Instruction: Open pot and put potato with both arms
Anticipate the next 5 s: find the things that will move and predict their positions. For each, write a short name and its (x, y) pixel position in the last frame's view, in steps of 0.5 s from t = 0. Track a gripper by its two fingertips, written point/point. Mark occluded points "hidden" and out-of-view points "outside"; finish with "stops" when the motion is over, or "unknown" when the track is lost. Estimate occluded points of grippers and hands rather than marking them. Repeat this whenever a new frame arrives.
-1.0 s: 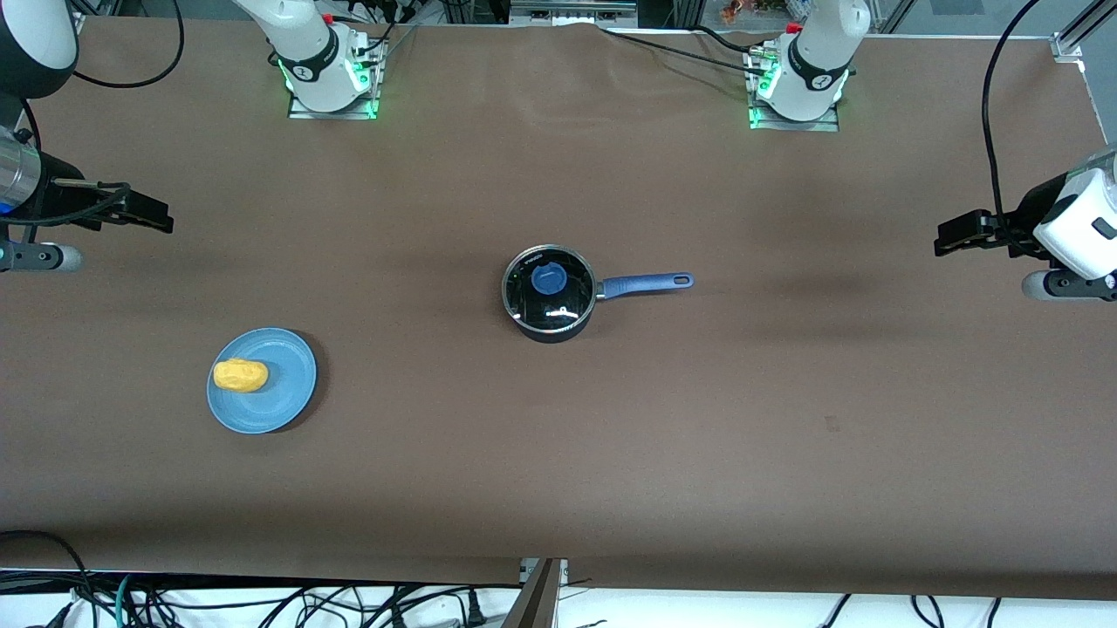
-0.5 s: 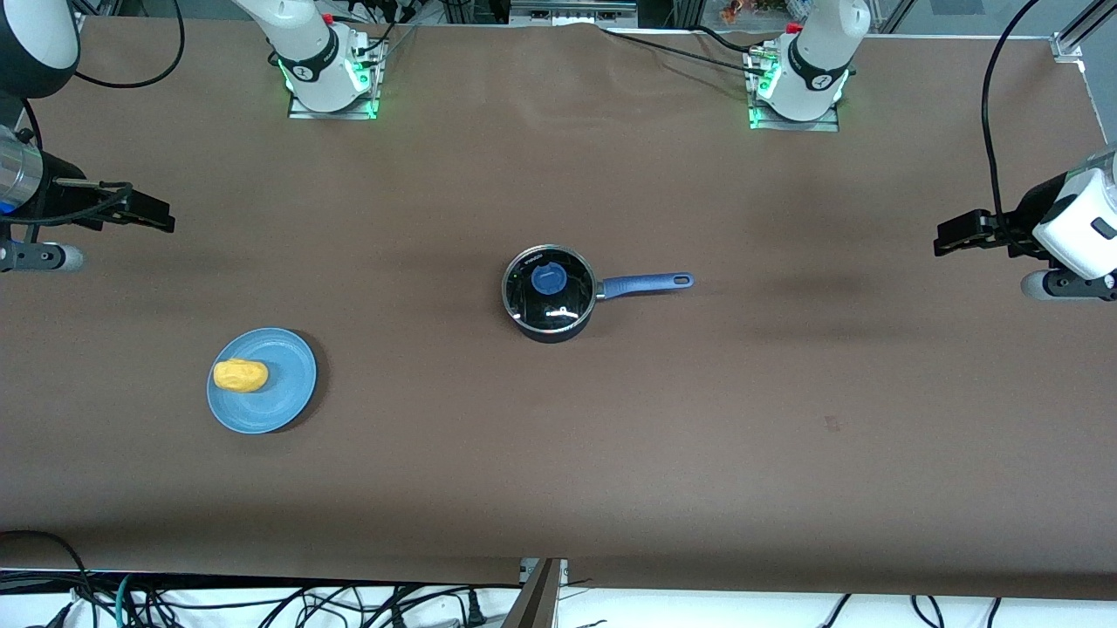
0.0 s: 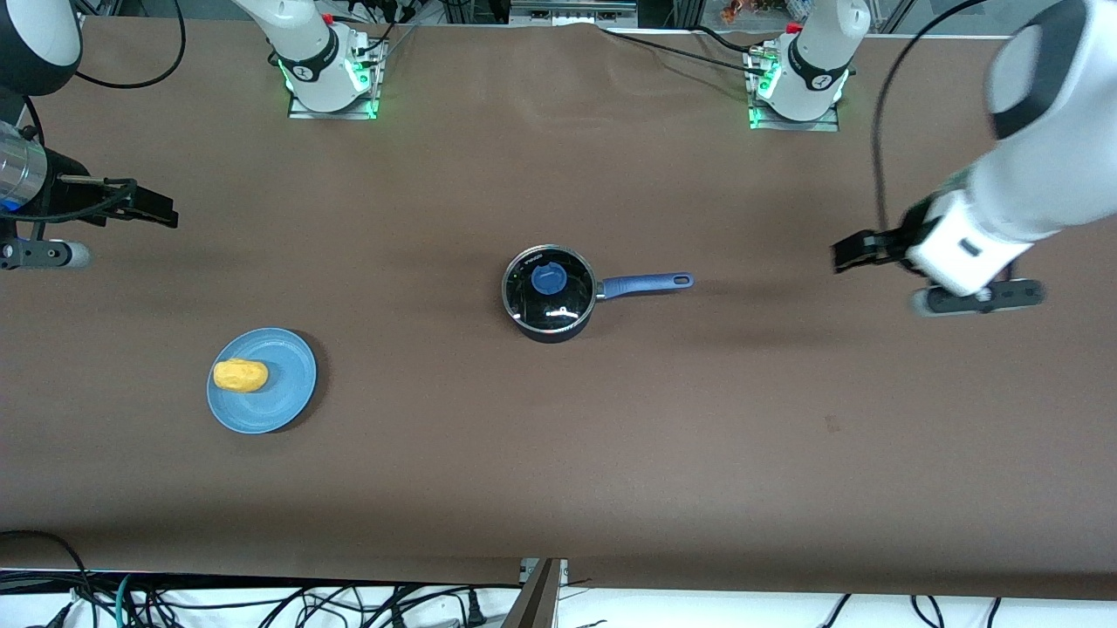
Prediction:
glass lid with blue knob: (548, 288) (548, 288) (548, 288) (548, 288) (549, 289) (555, 294) (655, 312) (815, 336) (902, 345) (892, 347) (890, 349)
yellow potato: (241, 375) (241, 375) (241, 375) (241, 375) (241, 375) (241, 375) (241, 375) (241, 375) (241, 375) (244, 370) (318, 345)
robot's left gripper: (835, 266)/(898, 261) (631, 298)/(683, 282) (551, 293)/(598, 274) (527, 288)/(571, 269) (533, 289)/(566, 275) (532, 291)/(564, 278) (609, 322)/(646, 312) (820, 350)/(858, 353) (898, 344)/(932, 351) (889, 342)/(923, 348) (893, 338)/(940, 343)
robot's right gripper: (107, 220)/(172, 222) (107, 220)/(172, 222) (107, 219)/(172, 221) (119, 224)/(183, 225) (152, 261)/(207, 241) (166, 326)/(205, 283) (200, 392)/(217, 341) (223, 405)/(235, 358) (233, 396)/(243, 353) (236, 385)/(246, 356) (303, 352)/(323, 326)

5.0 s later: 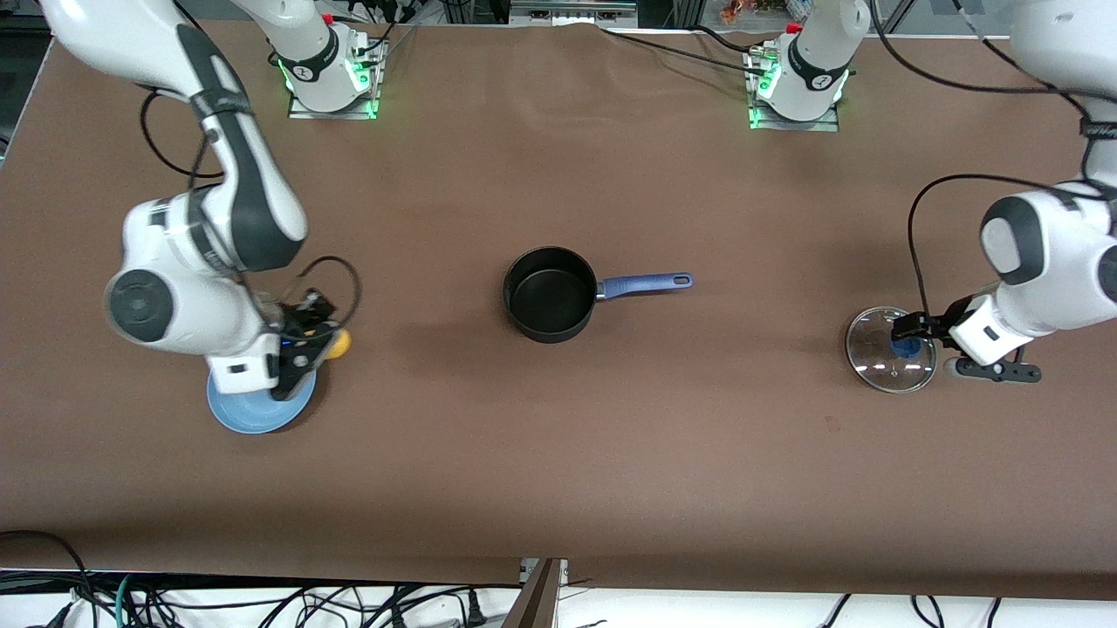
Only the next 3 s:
yellow potato: (323, 344) (482, 300) (531, 301) (554, 302) stops
robot's left gripper: (894, 336)/(942, 341) (921, 278)/(981, 278) (937, 239)/(1002, 237) (924, 241)/(989, 241) stops
robot's right gripper: (313, 350)/(334, 324) (462, 302)/(491, 288) (536, 294)/(565, 287) (528, 298)/(561, 292) (483, 306)/(533, 299) (290, 302)/(352, 306) (122, 245)/(185, 250)

